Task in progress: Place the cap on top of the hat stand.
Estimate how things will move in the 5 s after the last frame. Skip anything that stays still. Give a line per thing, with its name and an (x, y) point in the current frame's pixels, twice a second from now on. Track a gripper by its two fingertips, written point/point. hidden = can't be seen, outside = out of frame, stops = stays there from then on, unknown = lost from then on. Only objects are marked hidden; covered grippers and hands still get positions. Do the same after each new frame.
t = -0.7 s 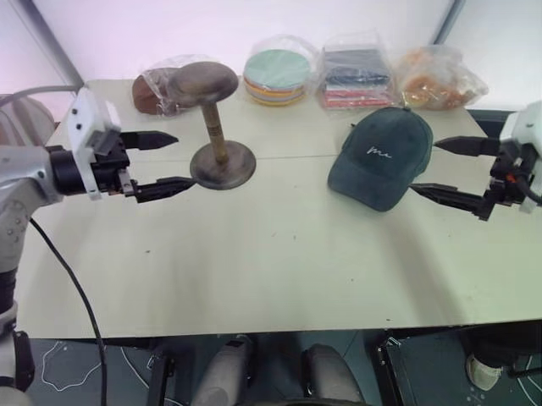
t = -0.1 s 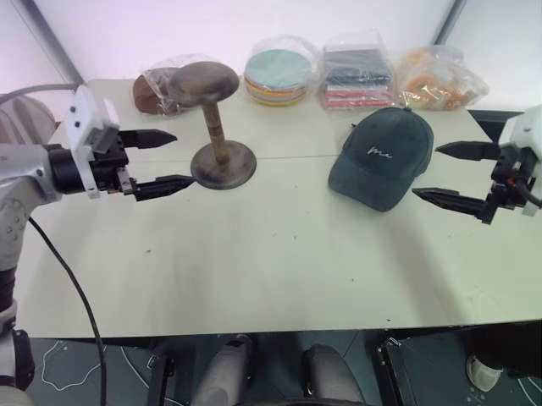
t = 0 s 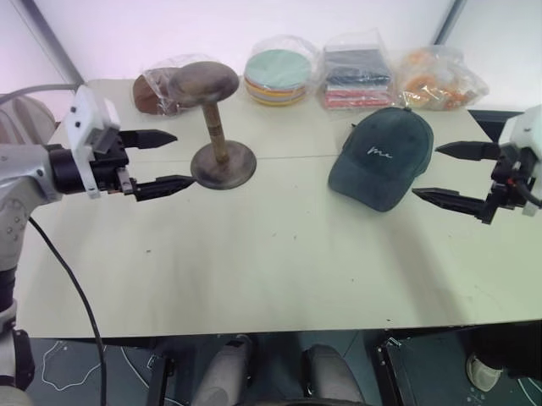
dark teal baseball cap: (382, 157) (382, 157) (382, 157) (382, 157) (382, 157) (382, 157) (380, 157) (377, 149) (370, 123) (362, 96) (279, 50)
left gripper: (178, 138)/(196, 179) (186, 138)/(204, 179) (198, 147)/(216, 186) (211, 160)/(228, 199) (208, 163)/(226, 203) (204, 163)/(223, 204) (200, 161)/(221, 201) (196, 159)/(217, 199) (194, 156)/(216, 194) (191, 154)/(215, 189) (173, 167)/(203, 194)
right gripper: (434, 150)/(412, 189) (432, 147)/(406, 189) (415, 160)/(384, 198) (394, 175)/(357, 207) (393, 179)/(364, 208) (394, 182)/(372, 208) (400, 178)/(377, 204) (391, 179)/(385, 189) (391, 159)/(389, 166) (390, 138)/(392, 143) (323, 94)/(325, 100)

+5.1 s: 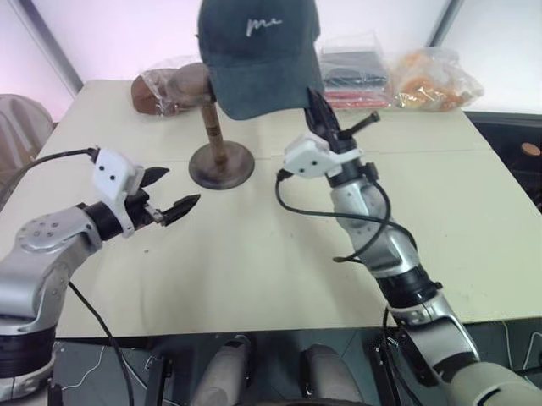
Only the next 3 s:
dark teal baseball cap: (260, 42) (205, 50) (207, 96) (205, 117) stops
left gripper: (169, 170)/(201, 195) (167, 172)/(201, 195) (169, 177)/(204, 203) (165, 178)/(201, 205) stops
right gripper: (307, 87)/(309, 93) (257, 93)/(258, 99) (254, 134)/(255, 139) (248, 153)/(249, 158) (243, 159)/(244, 164) (245, 173)/(244, 188) (252, 190)/(247, 223)

